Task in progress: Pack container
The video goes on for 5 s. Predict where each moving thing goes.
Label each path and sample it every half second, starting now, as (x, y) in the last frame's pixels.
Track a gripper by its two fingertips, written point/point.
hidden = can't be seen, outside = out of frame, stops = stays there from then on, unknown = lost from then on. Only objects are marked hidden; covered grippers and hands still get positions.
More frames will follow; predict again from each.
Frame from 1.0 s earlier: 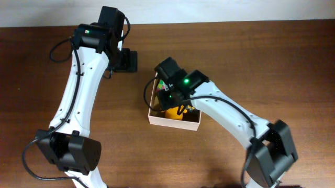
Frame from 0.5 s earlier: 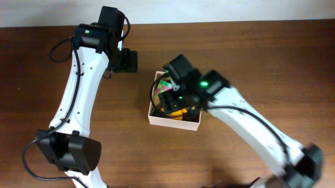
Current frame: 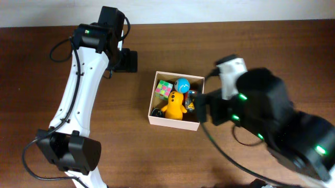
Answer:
robot's left gripper: (104, 68)/(132, 68) (104, 68)/(132, 68) (104, 68)/(132, 68) (104, 68)/(132, 68) (104, 68)/(132, 68) (104, 68)/(132, 68) (88, 62)/(121, 62) (74, 88)/(106, 84) (82, 127)/(110, 124) (91, 135)/(117, 133) (91, 136)/(117, 133)
robot's right gripper: (190, 95)/(222, 83) (288, 120)/(332, 119) (266, 127)/(298, 132) (237, 126)/(262, 130) (235, 129)/(259, 133) stops

